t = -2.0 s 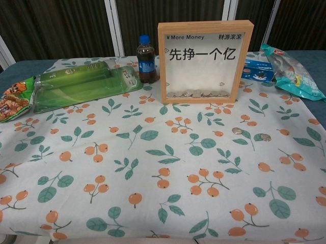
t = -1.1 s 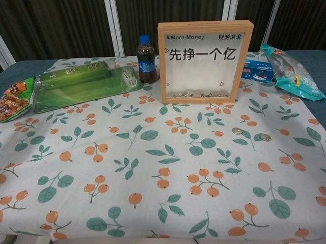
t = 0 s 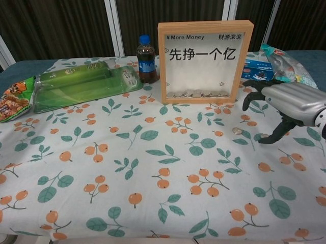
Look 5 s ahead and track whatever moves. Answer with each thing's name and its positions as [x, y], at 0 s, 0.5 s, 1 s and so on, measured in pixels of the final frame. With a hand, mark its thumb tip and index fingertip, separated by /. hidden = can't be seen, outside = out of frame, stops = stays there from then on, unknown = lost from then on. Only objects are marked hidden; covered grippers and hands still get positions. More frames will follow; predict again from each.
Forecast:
silver coin: [237, 131] [237, 131] [237, 131] [237, 131] [237, 131] [237, 132] [237, 132] [237, 131] [236, 129] [236, 126] [233, 110]
right robot hand: [259, 141]/[244, 109] [248, 142]/[240, 117] [244, 140]/[239, 122] [242, 138]/[238, 125] [241, 137]/[237, 129] [240, 135]/[236, 131] [239, 133]/[236, 130] [237, 133]/[234, 127] [235, 129]/[234, 126] [234, 125]/[234, 123] [233, 97]/[233, 95]

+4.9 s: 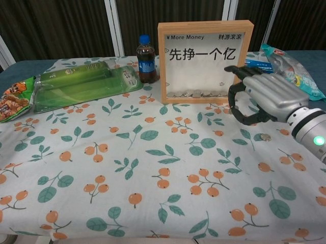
silver coin: [233, 110] hidden hidden [205, 14] [205, 18] [193, 77] [190, 94] stops
right robot hand: [232, 109]/[232, 106] [236, 23]/[236, 22] outside [207, 18]/[204, 11] [207, 22]/[204, 16] [210, 22]/[205, 14] [244, 31]/[238, 11] [293, 102]/[278, 53] [285, 136]/[272, 95] [276, 145]/[270, 121] [271, 144]/[267, 130]

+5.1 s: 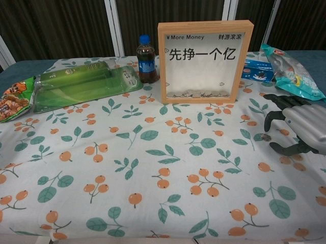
silver coin: [265, 137] [265, 137] [265, 137] [265, 134] [267, 136] [269, 139] [267, 139] [266, 137] [268, 110] [267, 25] [223, 13]
right robot hand: [270, 144]/[266, 131] [268, 142]/[263, 134] [268, 140]/[263, 136] [270, 138]/[262, 134] [269, 140]/[265, 135] [269, 141]/[268, 136] [265, 142]/[264, 135] [265, 138]/[265, 135] [268, 111]/[269, 108] [267, 26]/[269, 21] [224, 14]/[223, 9]

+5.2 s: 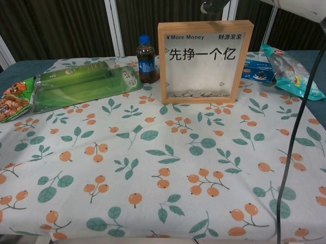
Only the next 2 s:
silver coin: [206, 8] [206, 17] [204, 18] [192, 62] [187, 94]
right robot hand: [207, 9]/[205, 5] [207, 18]/[205, 14] [205, 19]/[204, 14] [212, 21]/[202, 11] [290, 7]/[281, 0]

